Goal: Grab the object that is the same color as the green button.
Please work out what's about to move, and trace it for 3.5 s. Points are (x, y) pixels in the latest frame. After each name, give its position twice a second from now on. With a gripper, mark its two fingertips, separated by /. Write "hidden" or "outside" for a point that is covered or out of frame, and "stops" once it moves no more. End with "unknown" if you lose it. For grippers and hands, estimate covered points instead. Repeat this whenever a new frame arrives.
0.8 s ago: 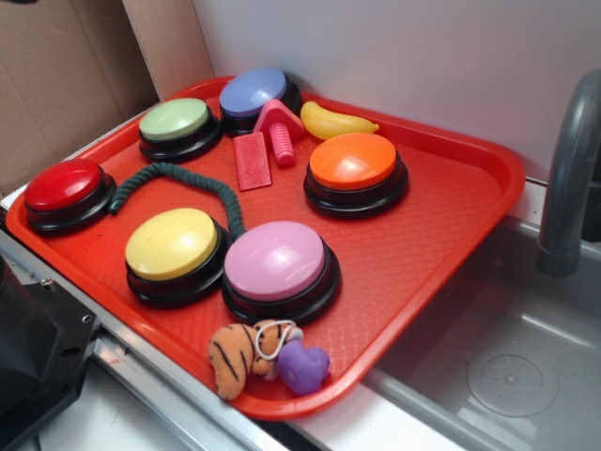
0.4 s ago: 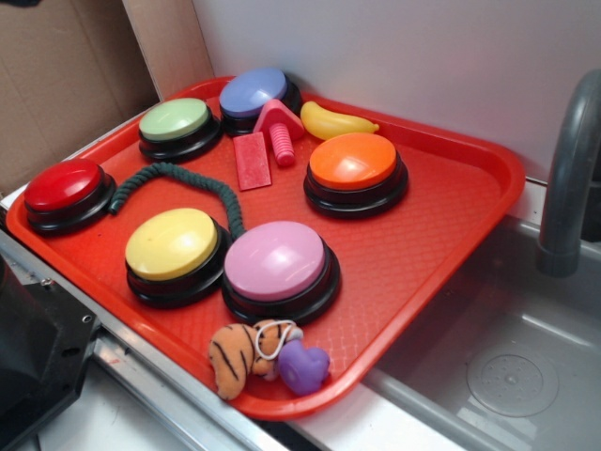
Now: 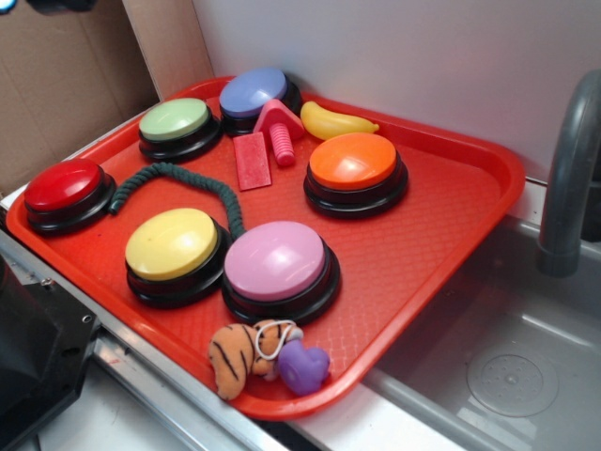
red rectangular block: (252, 161) (252, 161) (252, 161) (252, 161) (252, 161) (258, 153) stops
yellow toy banana: (334, 123) (334, 123) (334, 123) (334, 123) (334, 123) (345, 124) stops
robot's right gripper: (11, 14)/(77, 10) (67, 65)/(147, 41) (119, 119)/(189, 89) (153, 160)/(216, 131) (165, 192)/(226, 165) (173, 205)/(233, 180) (183, 208)/(225, 189) (182, 205)/(204, 196)

